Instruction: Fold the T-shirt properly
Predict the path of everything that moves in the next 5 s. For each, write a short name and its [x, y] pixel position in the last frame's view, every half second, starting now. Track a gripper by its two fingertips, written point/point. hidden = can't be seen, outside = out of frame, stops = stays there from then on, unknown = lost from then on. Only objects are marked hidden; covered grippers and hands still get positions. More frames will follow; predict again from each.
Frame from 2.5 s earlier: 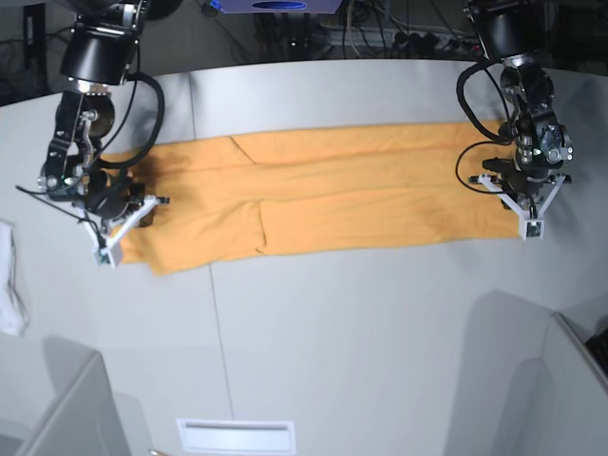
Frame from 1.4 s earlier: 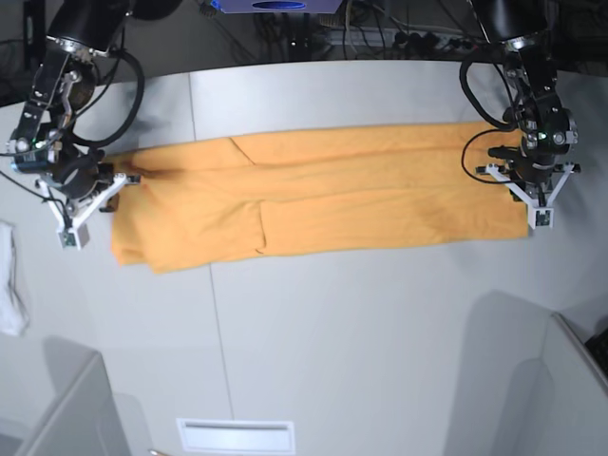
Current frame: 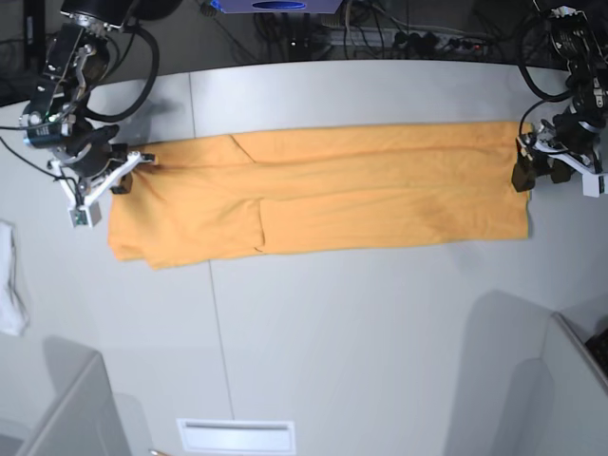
yellow T-shirt: [313, 193] [313, 193] [313, 193] [321, 193] [343, 193] [321, 193] [305, 193] [301, 193] [296, 193] stops
robot's left gripper: [551, 182]/[518, 189] [540, 173]/[508, 179] [519, 176]/[494, 180] [519, 181]/[516, 181] [552, 190]/[549, 190] [476, 192]/[472, 191] [393, 193]/[389, 191] [339, 196]/[335, 193] [332, 197]/[329, 195] [333, 202]/[323, 197] [286, 201]/[255, 178]
robot's right gripper: [125, 196]/[125, 196] [131, 194]/[131, 194] [136, 194]/[136, 194] [136, 187]/[136, 187] stops

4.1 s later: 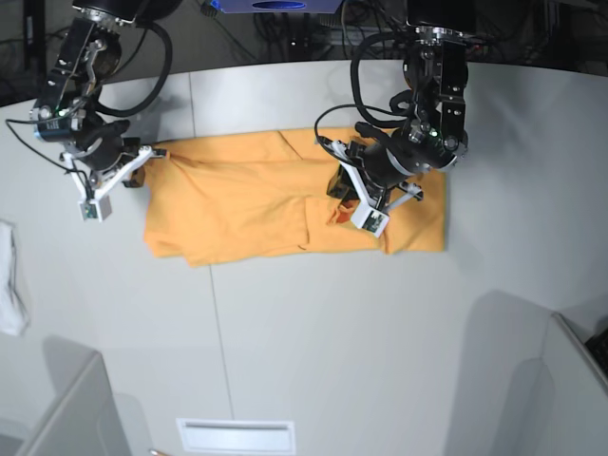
yellow T-shirt: [295, 193] [295, 193] [295, 193] [295, 193] [295, 193] [295, 193] [295, 193] [299, 193] [305, 192] [289, 202] [298, 215]
robot's left gripper: [332, 194]/[328, 192] [336, 207]/[314, 196] [277, 203]/[246, 180] [317, 189]/[316, 189] [341, 168]/[341, 168] [335, 206]/[335, 206] [486, 166]/[486, 166] [562, 151]/[562, 151] [509, 172]/[508, 172] [435, 183]/[435, 183] [389, 188]/[389, 188]
robot's right gripper: [137, 190]/[137, 190] [137, 190]/[137, 190] [137, 189]/[137, 189] [136, 191]/[136, 191] [135, 199]/[135, 199] [131, 201]/[131, 201] [130, 218]/[112, 205] [197, 214]/[180, 204] [209, 208]/[204, 205] [175, 220]/[173, 219] [221, 258]/[218, 258]

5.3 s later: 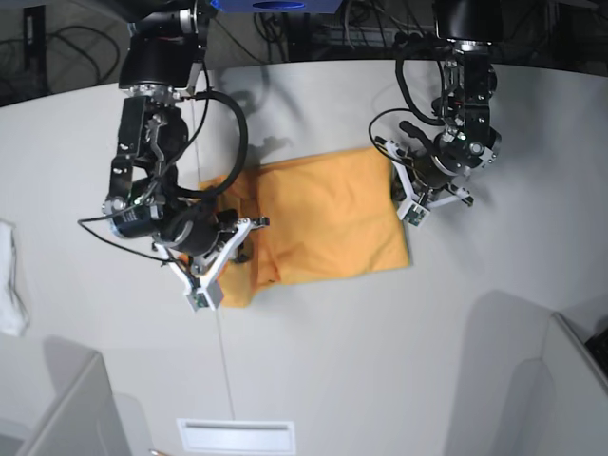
yellow T-shirt: [303, 222] [317, 218] [332, 213] stops
robot's left gripper: [388, 188]/[387, 188] [385, 183]/[384, 182] [385, 173]/[385, 173] [392, 151]/[392, 151] [465, 138]/[465, 138] [504, 137]/[504, 137] [506, 140]/[506, 140] [555, 131]/[555, 131] [572, 117]/[572, 117] stops
robot's right gripper: [247, 263]/[244, 263] [310, 250]/[306, 251] [343, 221]/[340, 222] [350, 222]/[324, 227] [379, 226]/[351, 234] [420, 234]/[395, 245] [371, 252]/[370, 252] [334, 188]/[321, 191] [374, 179]/[336, 191] [352, 186]/[312, 199] [346, 180]/[344, 181]

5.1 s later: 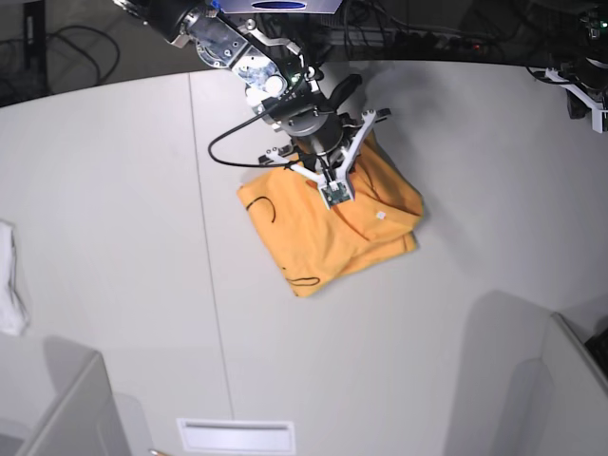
yellow T-shirt: [333, 211] [338, 203] [344, 195] [344, 195] [344, 195] [344, 195] [325, 195] [303, 177] [305, 174] [307, 171] [300, 176]
robot's left gripper: [572, 116]/[572, 116] [572, 120]/[572, 120] [572, 123]/[572, 123] [503, 141]/[503, 141] [460, 167]/[420, 159] [418, 180]/[385, 190] [377, 194]/[363, 201] [343, 193]/[338, 191] [331, 193]/[328, 187] [319, 209]/[320, 202] [298, 213]/[299, 206]
robot's right gripper: [350, 177]/[349, 177] [400, 149]/[398, 150] [418, 121]/[409, 128] [343, 185]/[343, 185] [292, 192]/[292, 192] [282, 190]/[282, 190] [238, 193]/[238, 193] [135, 147]/[134, 147] [135, 120]/[135, 120] [144, 111]/[144, 111] [144, 111]/[143, 111]

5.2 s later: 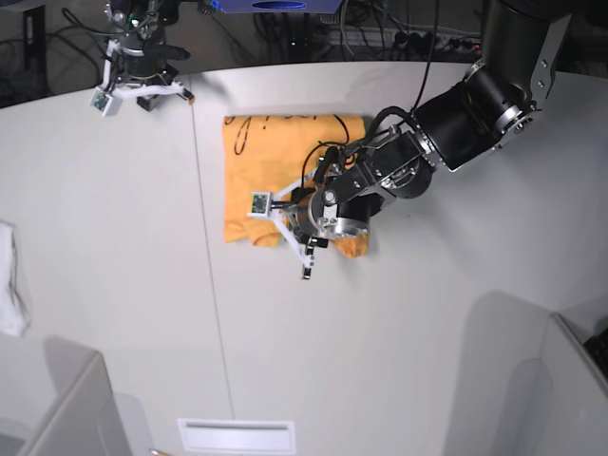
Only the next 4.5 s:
robot's left gripper: [298, 214]/[299, 207] [299, 223]/[303, 202] [313, 351]/[296, 294] [416, 218]/[416, 218] [432, 158]/[432, 158] [420, 84]/[420, 84] outside outside outside outside
robot's right gripper: [143, 112]/[143, 112] [145, 117]/[145, 116] [159, 121]/[159, 121] [134, 121]/[134, 121] [106, 87]/[106, 87] [134, 4]/[134, 4] outside outside [191, 20]/[191, 20] [225, 22]/[224, 22]

